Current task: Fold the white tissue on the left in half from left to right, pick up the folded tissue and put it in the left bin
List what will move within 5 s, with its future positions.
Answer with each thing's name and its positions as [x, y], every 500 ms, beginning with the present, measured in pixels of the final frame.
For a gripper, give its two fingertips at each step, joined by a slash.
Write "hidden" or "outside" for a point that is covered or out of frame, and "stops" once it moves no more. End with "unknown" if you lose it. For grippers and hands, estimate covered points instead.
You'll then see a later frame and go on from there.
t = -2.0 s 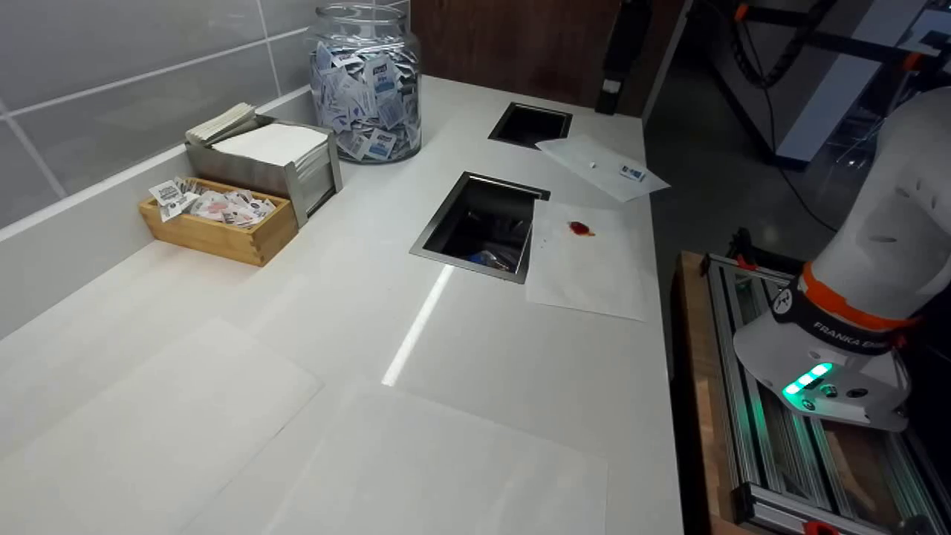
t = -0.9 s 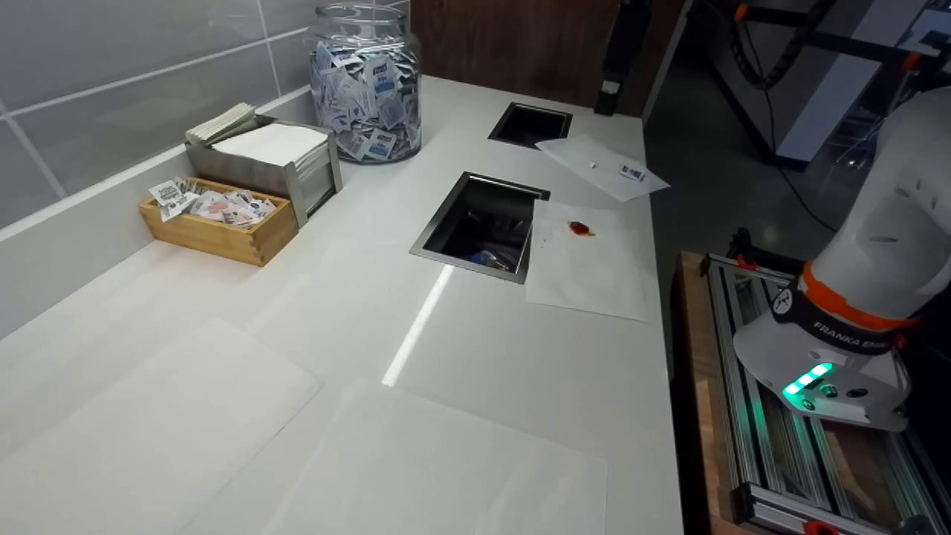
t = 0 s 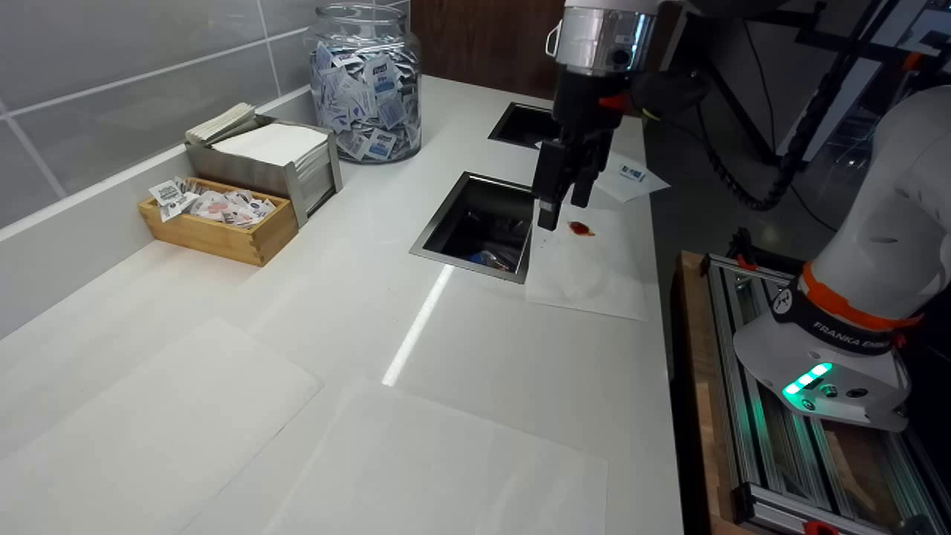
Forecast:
white tissue with red stain: [582, 259] [582, 259] [582, 259] [582, 259] [582, 259] [581, 261] [576, 267] [574, 271] stops
gripper: [577, 206]/[548, 228] [568, 242]/[536, 266] [565, 247]/[532, 272] [566, 259]/[530, 282] [568, 277]/[531, 300] [556, 285]/[532, 300] [555, 284]/[530, 299] [539, 292]/[537, 293] [534, 288]/[534, 289] [545, 276]/[545, 277] [546, 269]/[546, 269]

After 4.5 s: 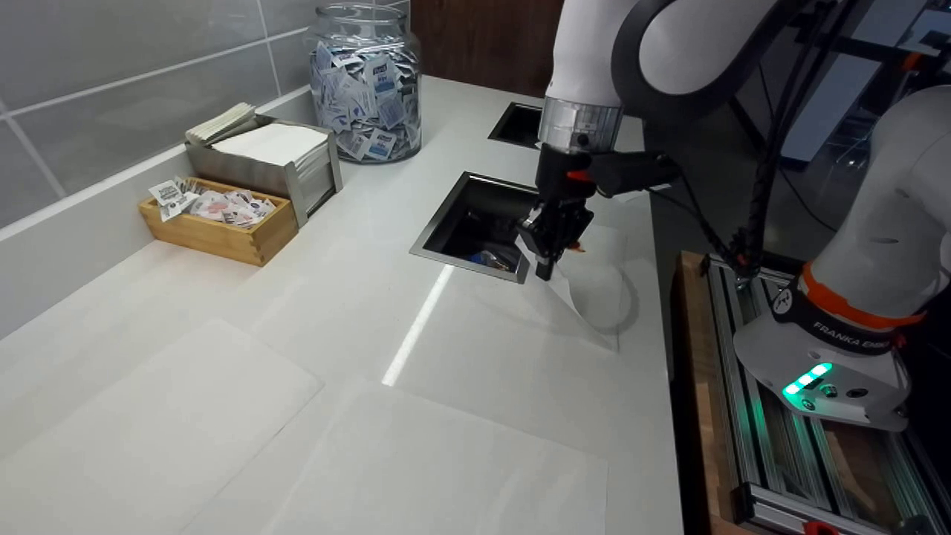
white tissue with red stain: [572, 275] [572, 274] [564, 259] [562, 246] [565, 242] [568, 239] [571, 238] stops
gripper: [545, 277]/[544, 277] [547, 269]/[546, 269] [542, 246]/[542, 246] [547, 224]/[546, 225] [555, 212]/[555, 212] [563, 209]/[563, 209] [564, 210]/[564, 210] [570, 213]/[570, 213] [579, 215]/[579, 215] [580, 213]/[580, 213] [588, 209]/[576, 214]

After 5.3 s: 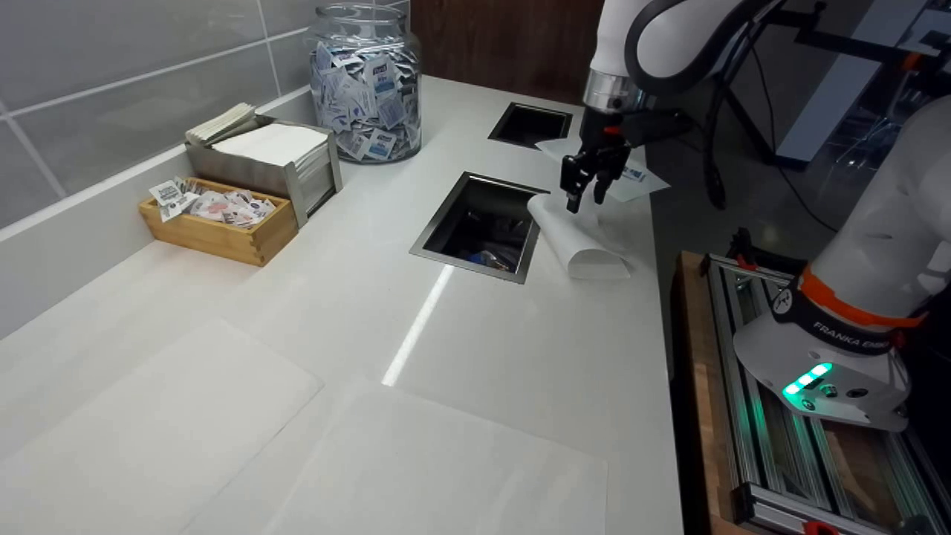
gripper: [595, 202]/[573, 211] [601, 193]/[575, 202] [607, 173]/[573, 184] [597, 176]/[563, 187] [594, 184]/[559, 197] [600, 186]/[565, 196] [590, 202]/[568, 208] [577, 213]/[575, 214] [579, 208]/[566, 211] [583, 200]/[553, 210] [576, 217]/[547, 228]

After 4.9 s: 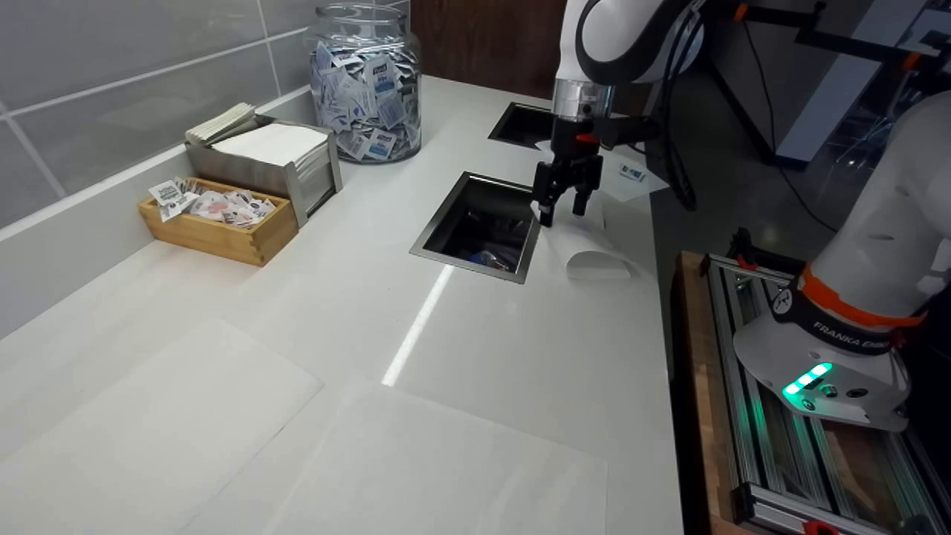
white tissue with red stain: [578, 239] [579, 240] [579, 240] [576, 235] [567, 216] [557, 197] [538, 188] [511, 188] [493, 192] [478, 196] [482, 212]
gripper: [577, 215]/[548, 226] [573, 230]/[547, 241] [564, 236]/[554, 241] [558, 236]/[558, 237] [556, 227]/[556, 227] [543, 193]/[542, 193] [520, 164]/[520, 164] [496, 166]/[495, 165] [490, 178]/[484, 176] [497, 182]/[468, 173] [516, 194]/[477, 189]

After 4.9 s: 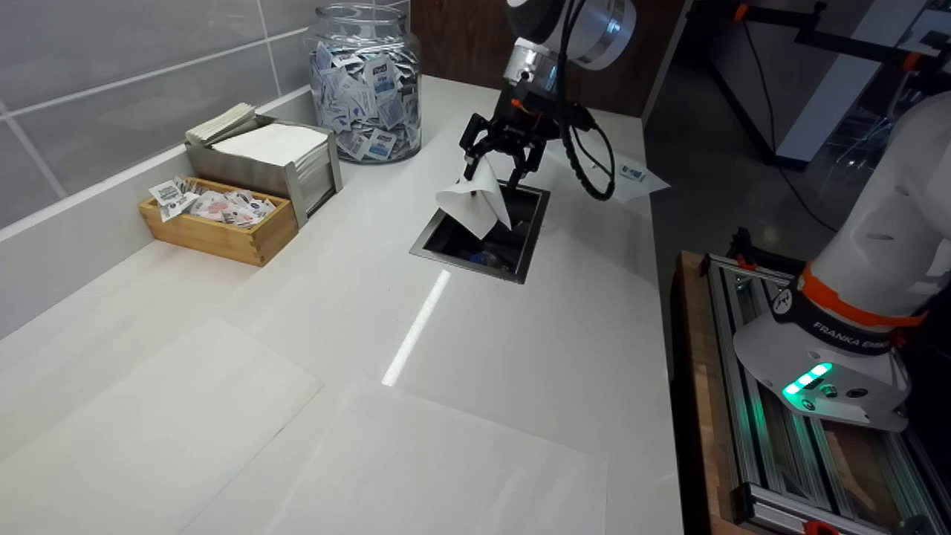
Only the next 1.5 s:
white tissue with red stain: [474, 201] [502, 243] [516, 263] [516, 263]
gripper: [509, 190]/[470, 180] [538, 200]/[500, 205] [542, 198]/[508, 212] [535, 181]/[501, 196]

